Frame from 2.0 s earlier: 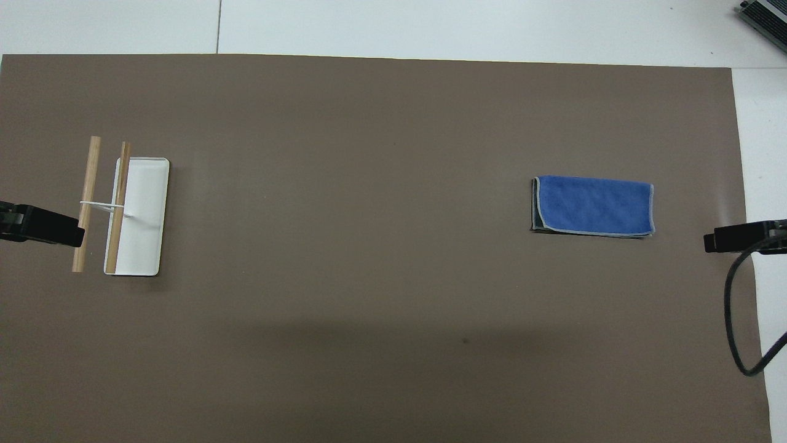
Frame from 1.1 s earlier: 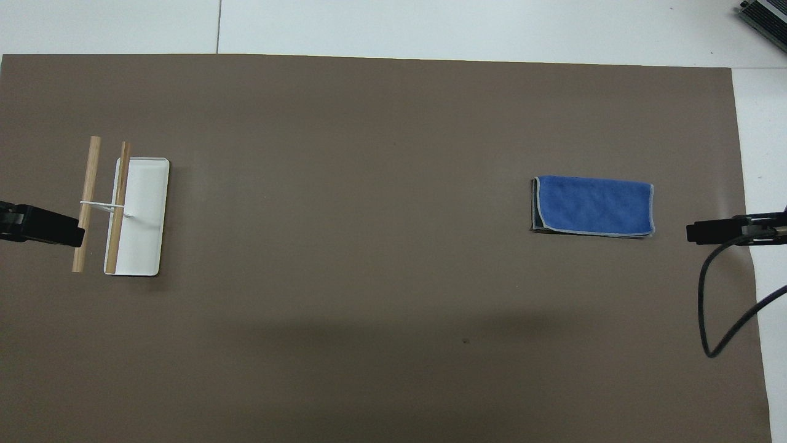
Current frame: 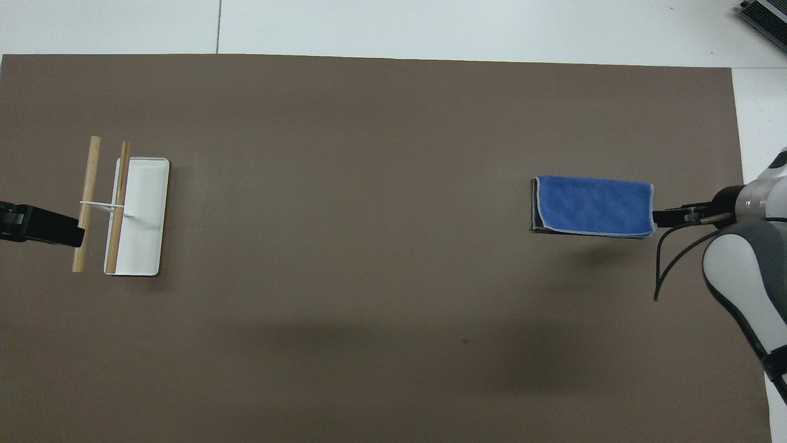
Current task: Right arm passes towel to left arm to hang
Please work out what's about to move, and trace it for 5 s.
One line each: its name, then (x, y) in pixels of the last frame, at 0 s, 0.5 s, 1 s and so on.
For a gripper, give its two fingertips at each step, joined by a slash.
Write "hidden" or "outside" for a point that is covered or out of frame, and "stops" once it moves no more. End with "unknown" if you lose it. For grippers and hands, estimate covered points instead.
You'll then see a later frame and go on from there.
blue towel: (594, 207) (594, 207) (594, 207) (594, 207) (594, 205) (598, 202) (601, 201) (601, 201) (609, 198) (635, 194) (680, 198)
right gripper: (652, 218)/(658, 219) (639, 204)/(644, 206) (626, 203)/(630, 205) (619, 205)/(620, 205) (619, 202)/(620, 202) (624, 198)/(626, 196) (631, 195)/(633, 194) (632, 195)/(634, 193) (644, 187)/(647, 186) (673, 177)/(675, 175) (712, 176)/(714, 175)

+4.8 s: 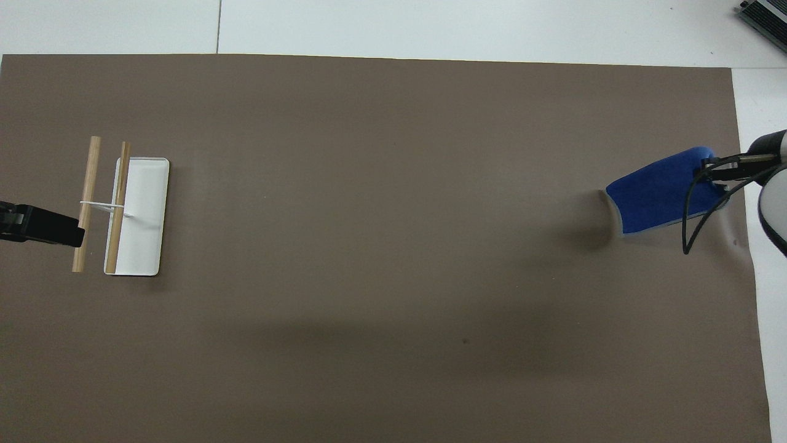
blue towel: (667, 192) (705, 210) (724, 219) (669, 207) (609, 199) (531, 209) (458, 223) (415, 226) (372, 237) (368, 234) (363, 231)
left gripper: (82, 237)/(55, 233) (82, 237)/(55, 233) (82, 237)/(55, 233) (82, 237)/(55, 233) (82, 237)/(55, 233) (82, 237)/(55, 233) (82, 237)/(55, 233) (84, 237)/(65, 231) (110, 236)/(104, 225) (157, 222)/(185, 190) (213, 208)/(267, 159)
right gripper: (698, 171)/(701, 170) (739, 186)/(741, 185) (760, 198)/(762, 197) (698, 185)/(700, 184) (626, 179)/(628, 178) (529, 195)/(532, 194) (447, 214)/(449, 212) (390, 226)/(390, 225) (334, 249)/(333, 248) (328, 245)/(327, 244) (323, 241)/(321, 239)

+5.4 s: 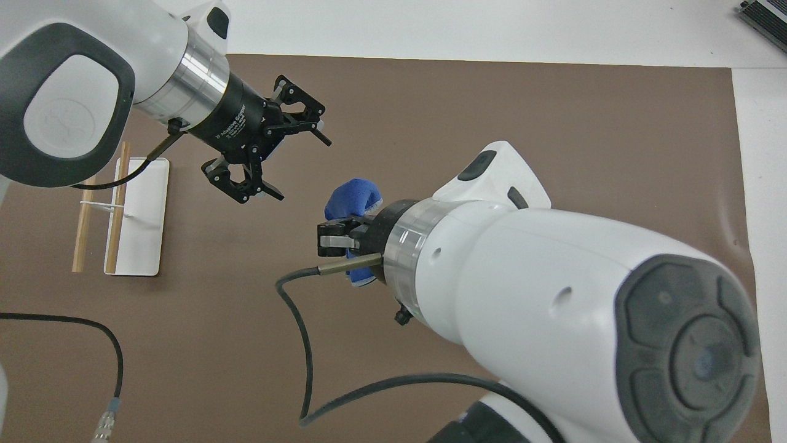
blue towel: (359, 229) (357, 229) (352, 229) (345, 231) (315, 229) (240, 220) (197, 229) (166, 225) (138, 227) (105, 235) (95, 236)
left gripper: (282, 198)/(330, 144) (333, 220)/(379, 177) (332, 225)/(352, 203) (319, 223)/(327, 215) (290, 222)/(297, 217) (238, 203)/(244, 198) (175, 210)/(179, 205) (138, 210)/(140, 205) (106, 211)/(106, 206) (67, 214)/(64, 209) (54, 218)/(52, 213)
right gripper: (320, 239)/(318, 237) (320, 239)/(317, 239) (320, 239)/(317, 239) (319, 239)/(316, 240) (326, 231)/(325, 232) (360, 192)/(374, 194) (488, 153)/(499, 154) (558, 155)/(567, 157) (616, 179)/(624, 179) (690, 210)/(697, 205) (697, 211)/(703, 204)

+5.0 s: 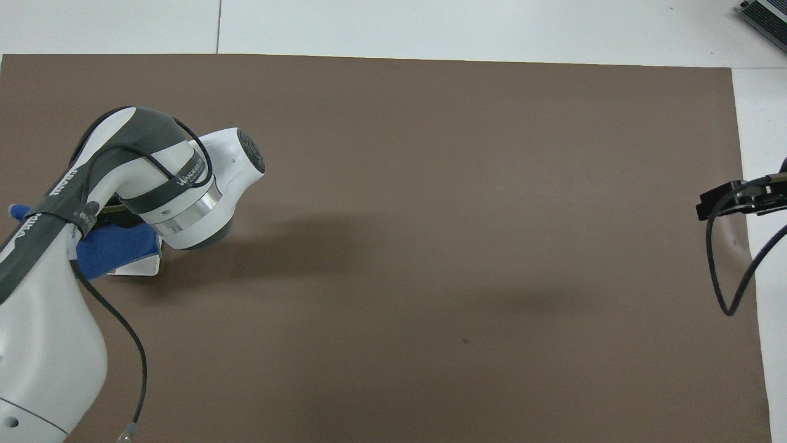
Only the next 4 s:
blue towel: (95, 236) (96, 232) (108, 223) stops
left gripper: (54, 218)/(52, 213) (52, 215)/(48, 211) (60, 206)/(39, 199) (60, 188)/(32, 182) (98, 174)/(70, 168) (135, 162)/(107, 155) (108, 174)/(90, 167) (83, 204)/(76, 194) (79, 221)/(70, 212)

